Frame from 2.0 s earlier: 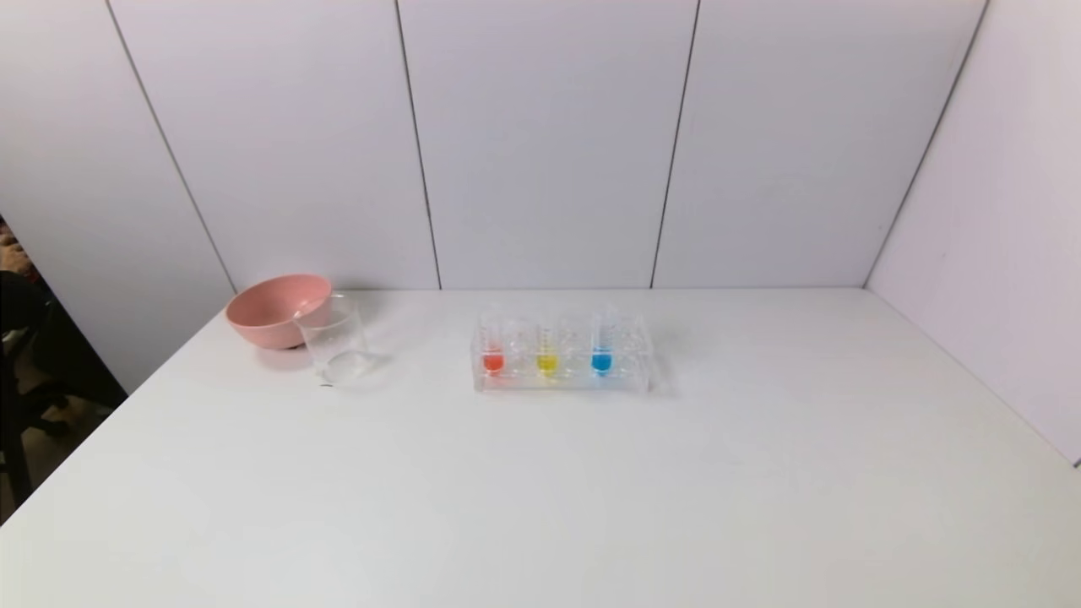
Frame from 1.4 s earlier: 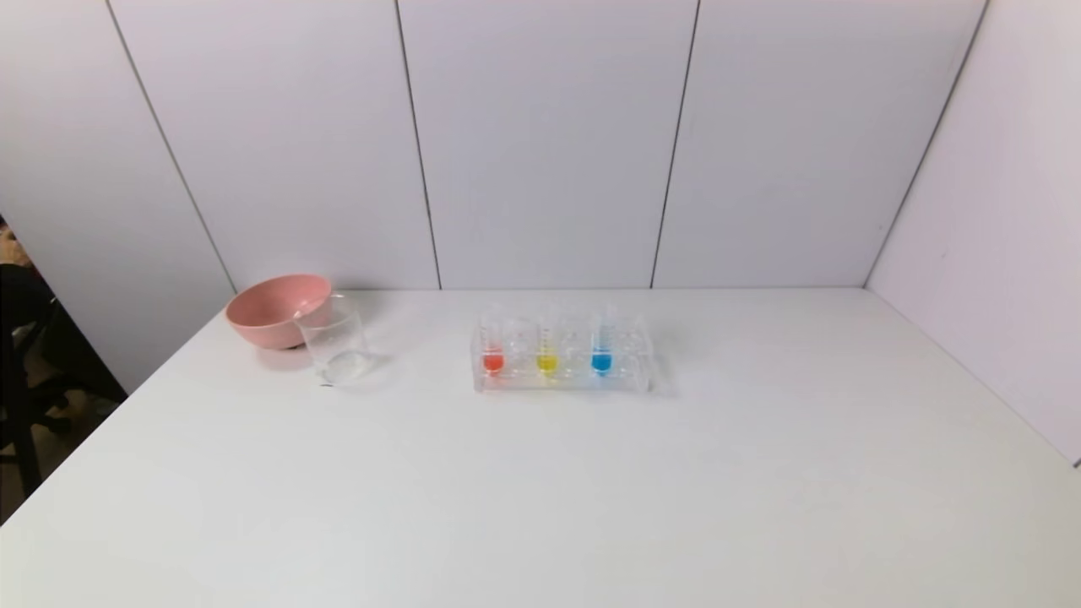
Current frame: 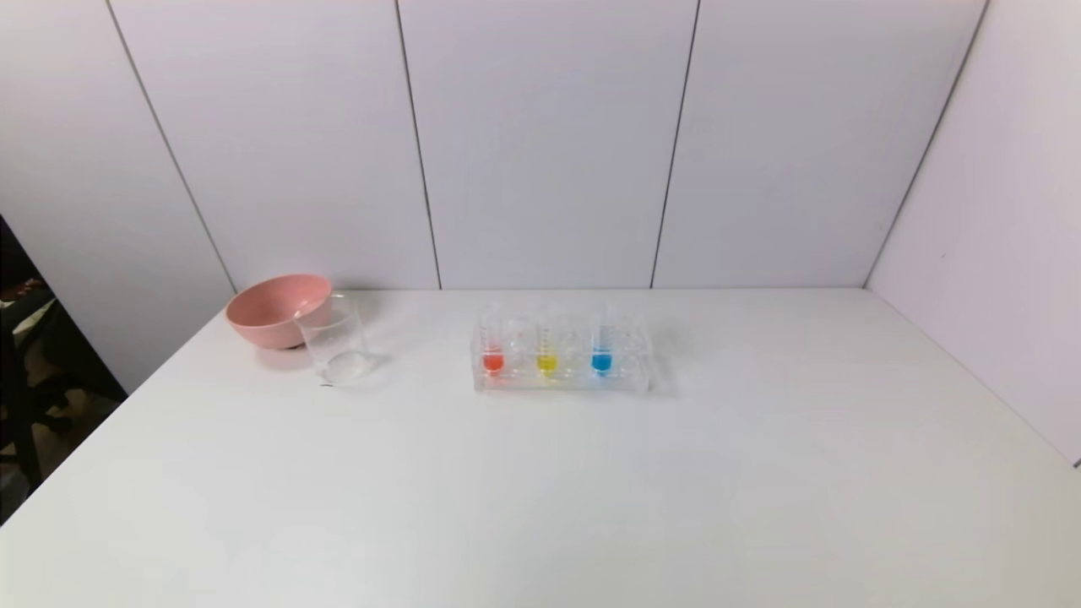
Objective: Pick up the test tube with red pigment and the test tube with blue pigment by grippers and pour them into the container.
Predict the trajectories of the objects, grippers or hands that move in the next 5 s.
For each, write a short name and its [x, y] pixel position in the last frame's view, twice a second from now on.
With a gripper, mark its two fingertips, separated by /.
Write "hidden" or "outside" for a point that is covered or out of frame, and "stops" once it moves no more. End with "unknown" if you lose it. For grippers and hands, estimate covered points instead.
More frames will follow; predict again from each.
robot's left gripper: outside/[2, 504] [56, 281]/[156, 298] [229, 219]/[309, 228] [324, 226]/[390, 237] [382, 264]/[431, 283] [417, 283]/[453, 315] [449, 295]/[485, 329] [468, 302]/[504, 336] [475, 306]/[510, 338] [480, 310]/[514, 341] [489, 318]/[511, 337]

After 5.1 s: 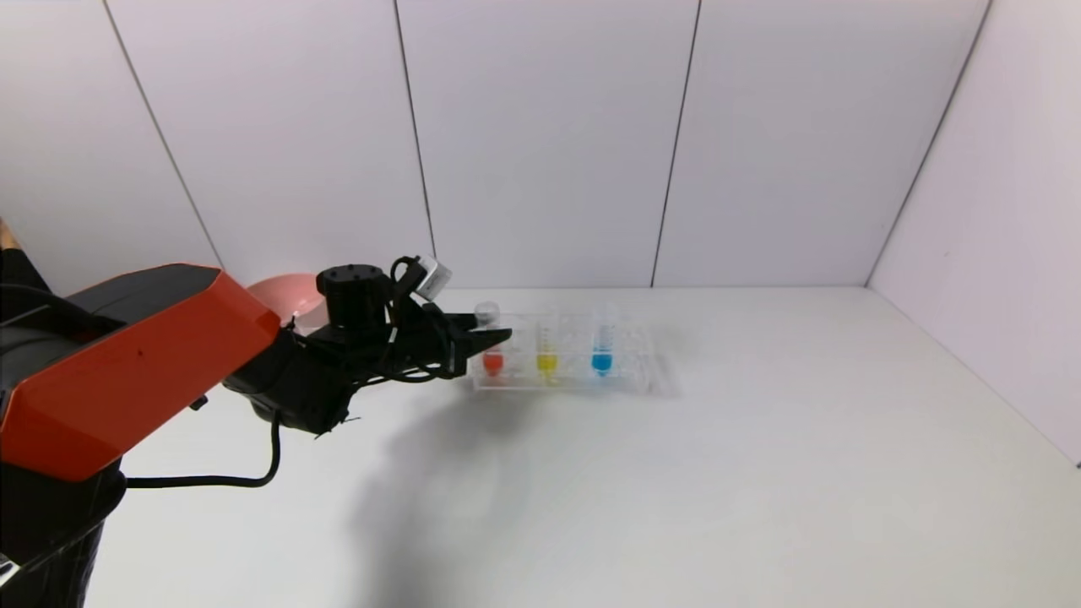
test tube with red pigment: [490, 341] [490, 340] [488, 329] [480, 301] [460, 263] [410, 231] [323, 220] [226, 222] [198, 235] stops
robot's left gripper: [493, 321]/[507, 333] [497, 324]/[505, 331] [494, 313]/[502, 320] [487, 286]/[496, 293] [469, 247]/[480, 254] [416, 214]/[430, 218] [327, 200]/[342, 203] [227, 203]/[244, 204] [197, 217]/[215, 218] stops

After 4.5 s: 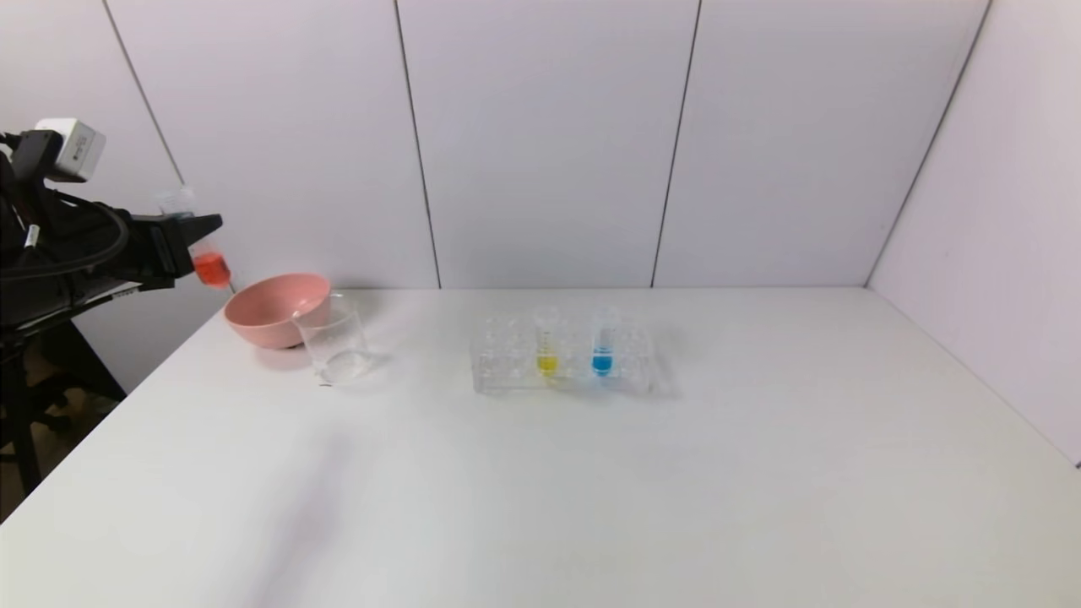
test tube with red pigment: [194, 238] [200, 240] [206, 243] [211, 245] [217, 243] [221, 243] [221, 260] [212, 254] [204, 247] stops
robot's left gripper: [193, 220]/[212, 221] [192, 222]/[210, 222] [205, 239]/[223, 239] [208, 228]/[226, 229] [212, 224]/[229, 224] [220, 226]/[237, 227] [225, 246]/[241, 252] [223, 240]/[239, 248] [214, 231]/[227, 243] stops

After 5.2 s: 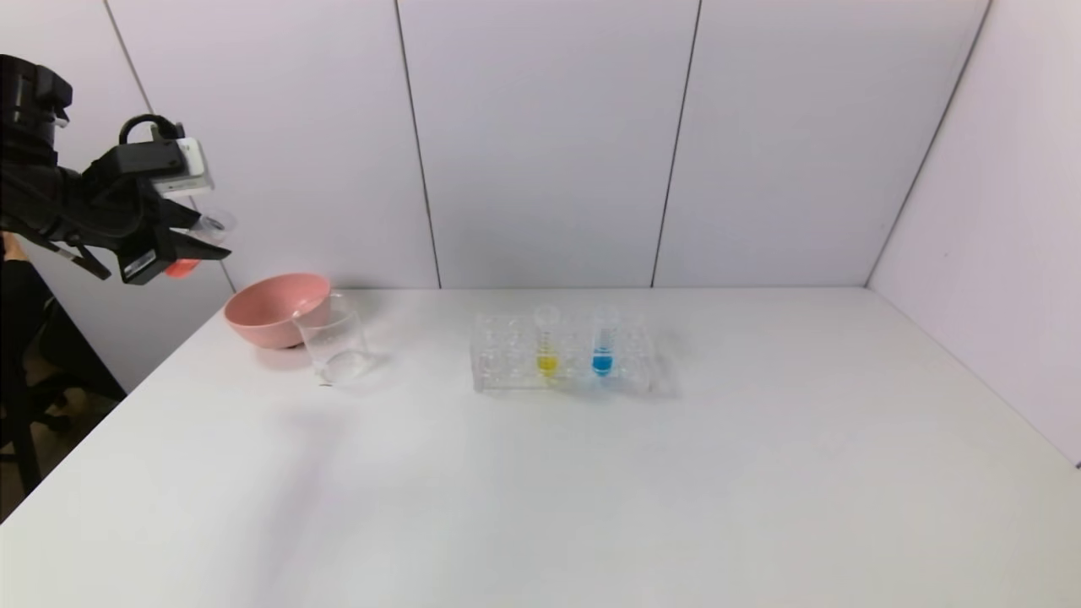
test tube with red pigment: [199, 243] [202, 235] [213, 242] [233, 248] [239, 252] [244, 258] [250, 263] [254, 268] stops
robot's left gripper: [216, 233]/[221, 249] [219, 225]/[223, 242] [228, 233]/[230, 251] [249, 242]/[249, 259] [252, 252]/[252, 269] [255, 262]/[256, 278] [260, 270]/[261, 286] [262, 272]/[262, 288] stops

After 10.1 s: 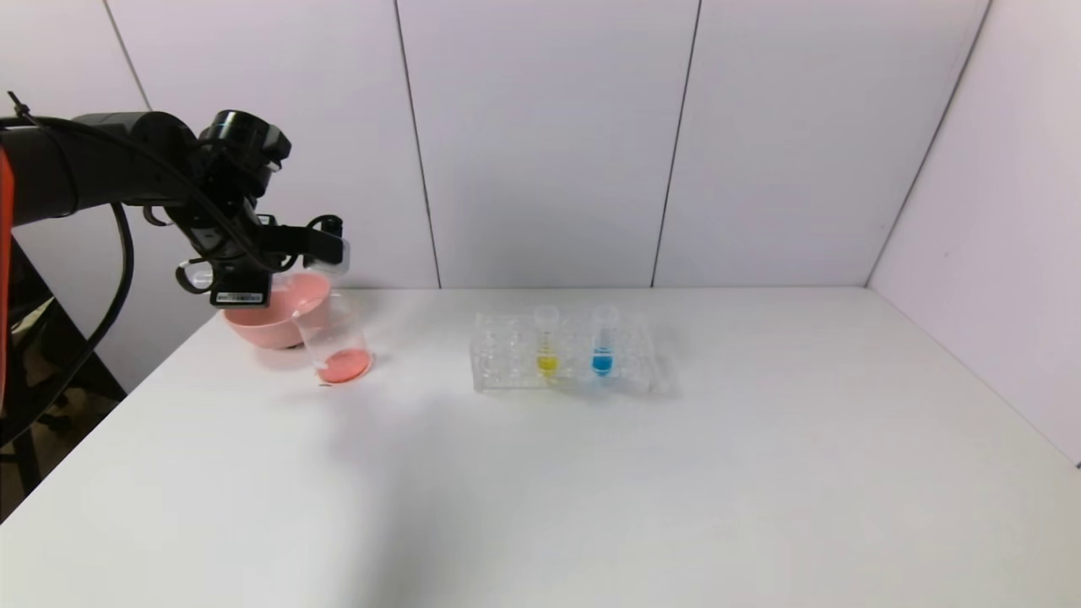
test tube with red pigment: [267, 269] [267, 269] [268, 265] [261, 251] [242, 223] [225, 196] [223, 186] [236, 209] [251, 244] [261, 270] [262, 275]
robot's left gripper: [264, 276]/[262, 292] [266, 276]/[265, 293] [263, 276]/[261, 292] [267, 257]/[270, 273] [255, 213]/[269, 226] [226, 178]/[247, 183] [221, 159]/[242, 162] [231, 190]/[251, 191] [249, 230]/[266, 230] [258, 254]/[274, 254] [248, 256]/[281, 256]

